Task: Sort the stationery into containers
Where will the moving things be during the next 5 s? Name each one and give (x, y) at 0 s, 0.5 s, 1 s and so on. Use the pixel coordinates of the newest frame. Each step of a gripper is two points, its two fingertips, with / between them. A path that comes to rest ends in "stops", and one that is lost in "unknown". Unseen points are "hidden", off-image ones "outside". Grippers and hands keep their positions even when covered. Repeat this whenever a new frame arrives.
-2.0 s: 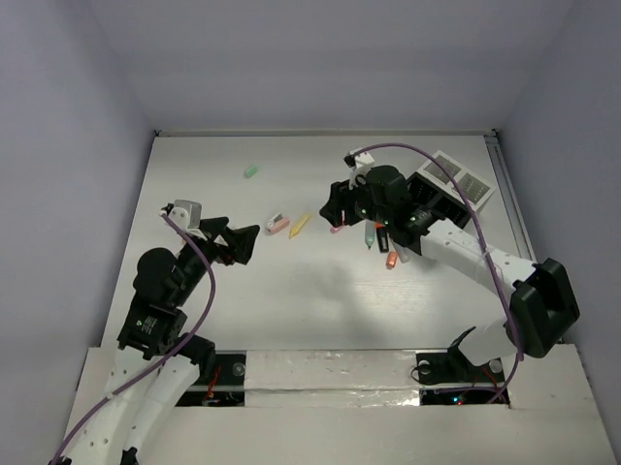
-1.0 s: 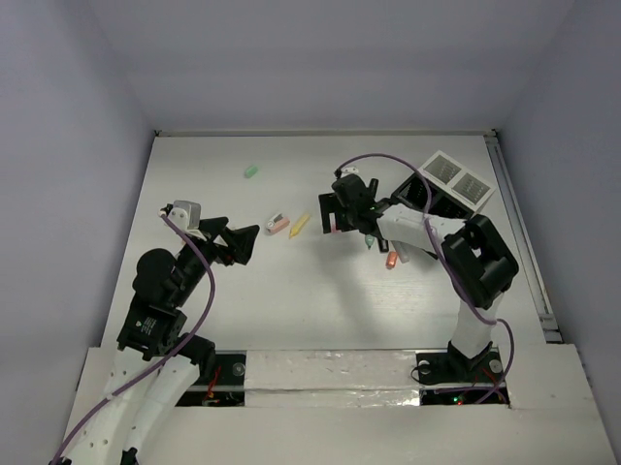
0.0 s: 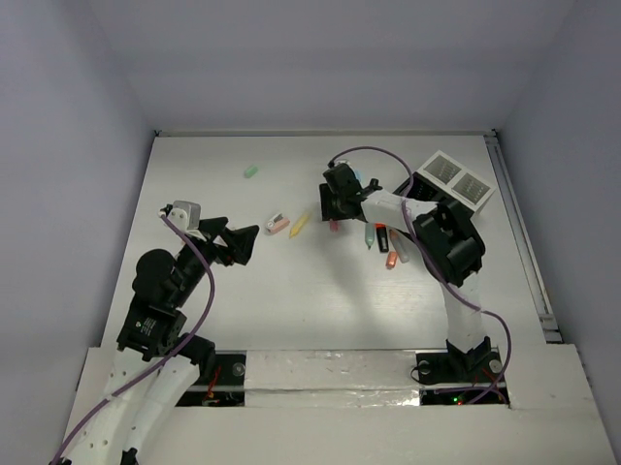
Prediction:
pink highlighter: (334, 216) (368, 193) (402, 169) (410, 179) (411, 191) hidden hidden hidden hidden hidden hidden
pastel orange highlighter: hidden hidden hidden hidden (196, 231) hidden hidden (196, 231) (196, 231) (191, 225) (261, 158)
left gripper: (227, 218)/(259, 227) (226, 218)/(259, 226) (225, 217)/(258, 226) (226, 217)/(260, 227) (225, 217)/(260, 226) (208, 207)/(236, 207) (198, 222)/(225, 220) (189, 236)/(215, 233) (185, 231)/(213, 227) (187, 220)/(198, 219) (255, 159)/(264, 162)
right gripper: (327, 220)/(339, 219) (362, 195)/(373, 197) (396, 170)/(407, 174) (405, 180)/(415, 184) (407, 191)/(417, 195) (398, 188)/(420, 197) (384, 206)/(403, 222) (371, 224)/(385, 248) (367, 225)/(382, 250) (366, 225)/(382, 250) (382, 222)/(399, 247)

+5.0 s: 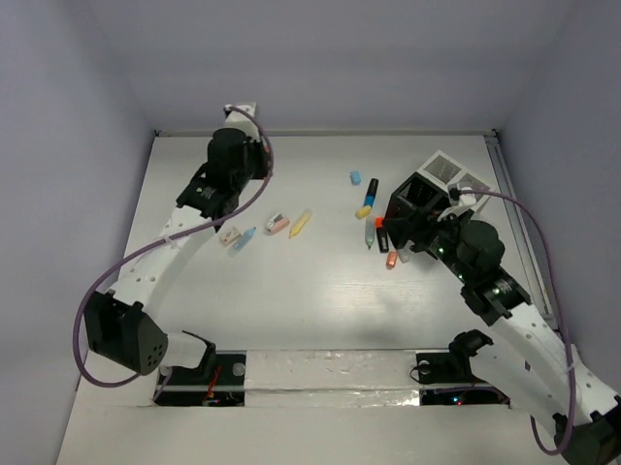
pastel orange highlighter: (266, 153) (371, 169) (430, 175) (431, 174) hidden hidden hidden hidden hidden hidden hidden
left gripper: (260, 155)/(269, 158) (365, 163)/(373, 169) (426, 166)/(433, 173) (427, 166)/(434, 173) (419, 171)/(427, 178) (353, 150)/(375, 159) (300, 187)/(327, 194) (257, 223)/(289, 228) (262, 241)/(291, 247) stops
right gripper: (383, 222)/(400, 247) (425, 212)/(450, 216) (436, 211)/(465, 207) (428, 213)/(458, 210) (419, 211)/(445, 212) (408, 208)/(431, 221) (379, 206)/(400, 212) (351, 198)/(371, 200) (348, 188)/(369, 190) (355, 192)/(378, 192) (359, 191)/(378, 192)

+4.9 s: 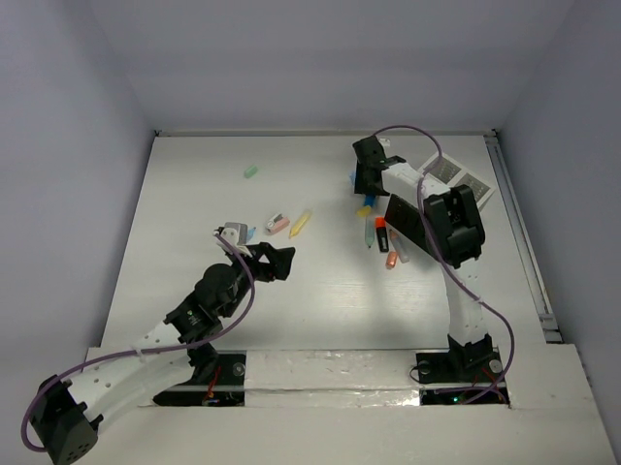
black highlighter with blue cap: (371, 193) (368, 190) (376, 167) (434, 190) hidden hidden hidden hidden hidden hidden hidden
left gripper: (265, 243)/(295, 249) (266, 243)/(295, 250) (272, 248)/(300, 255) (286, 252)/(314, 264) (314, 253)/(337, 271) (337, 249)/(357, 269) (352, 239)/(373, 254) (367, 228)/(389, 239) (374, 224)/(396, 232) (375, 225)/(394, 232) (378, 233)/(391, 239)
right gripper: (358, 193)/(379, 194) (361, 187)/(376, 188) (370, 166)/(382, 169) (429, 189)/(441, 193) (438, 203)/(449, 207) (441, 210)/(453, 214) (435, 207)/(451, 208) (430, 204)/(448, 203) (425, 203)/(445, 201) stops

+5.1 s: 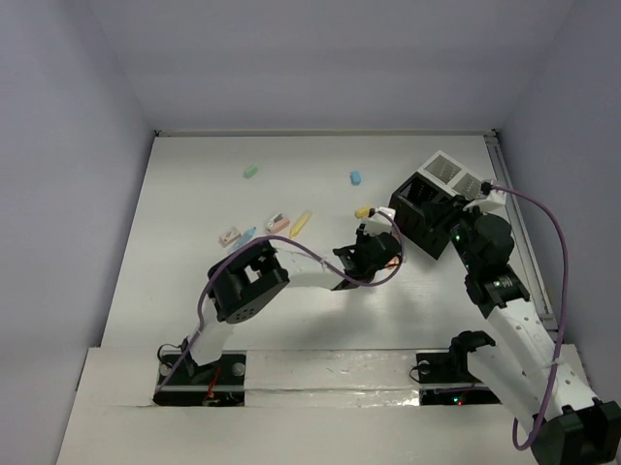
black highlighter with orange cap: hidden (404, 223) (431, 212) (459, 202) (459, 201) (456, 201) (453, 203) (448, 208) (443, 213) stops
left gripper: (378, 235)/(391, 240) (392, 226)/(404, 232) (423, 212)/(435, 218) (451, 200)/(464, 208) (452, 198)/(464, 205) (449, 197)/(462, 206) (421, 189)/(438, 200) (374, 177)/(396, 189) (328, 165)/(354, 179) (288, 184)/(319, 187) (267, 194)/(304, 197)
right gripper: (422, 203)/(442, 201) (447, 206)/(462, 207) (464, 206)/(477, 209) (474, 207)/(485, 210) (473, 207)/(485, 210) (470, 206)/(482, 209) (462, 206)/(476, 209) (450, 206)/(467, 209) (438, 206)/(458, 209) (423, 210)/(444, 212) (419, 211)/(440, 213)

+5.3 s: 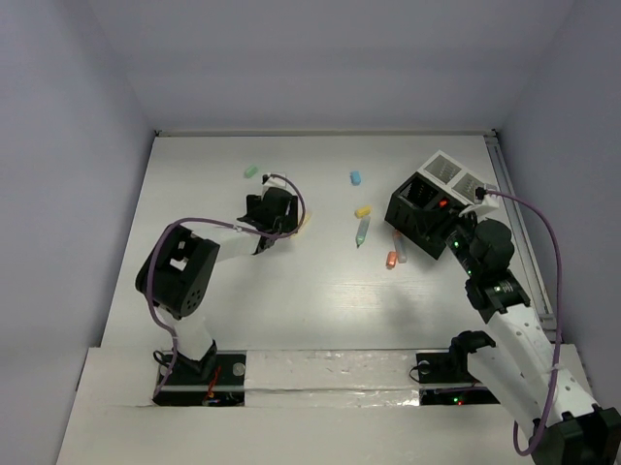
pink mini stapler: hidden hidden hidden (421, 162) (468, 172) (471, 173) (471, 171) hidden hidden hidden hidden
left gripper: (254, 201)/(294, 203) (306, 184)/(335, 191) (357, 167)/(375, 179) (415, 155)/(426, 171) (459, 163)/(474, 180) (461, 166)/(477, 181) (460, 166)/(477, 180) (456, 166)/(480, 183) (446, 165)/(470, 183) (364, 181)/(388, 195) (248, 208)/(275, 209)
right gripper: (417, 212)/(439, 213) (435, 211)/(460, 211) (453, 210)/(482, 209) (467, 210)/(499, 208) (463, 216)/(494, 212) (455, 222)/(485, 214) (451, 225)/(481, 216) (450, 227)/(479, 217) (449, 228)/(478, 217) (428, 222)/(434, 206) (349, 233)/(356, 229)

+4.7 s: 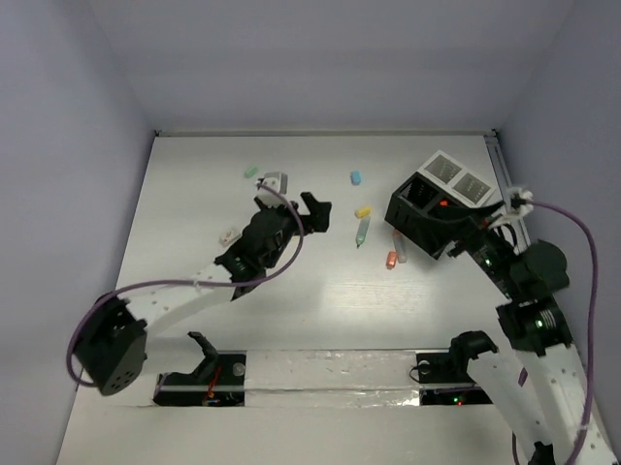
left gripper: (305, 193)/(331, 204) (199, 222)/(227, 212) (155, 243)/(181, 234) (162, 244)/(193, 235) (166, 242)/(198, 234) (168, 241)/(201, 234) (176, 237)/(210, 234) (188, 230)/(224, 233) (195, 229)/(231, 235) (205, 227)/(241, 233) (223, 222)/(260, 229)
right gripper: (411, 218)/(399, 197) (295, 247)/(318, 258) (232, 233)/(251, 225) (225, 255)/(240, 243) (231, 248)/(241, 242) (242, 195)/(253, 205) (329, 176)/(339, 189) (456, 180)/(465, 189) (450, 183)/(463, 194) (425, 183)/(443, 196) (375, 194)/(394, 198)

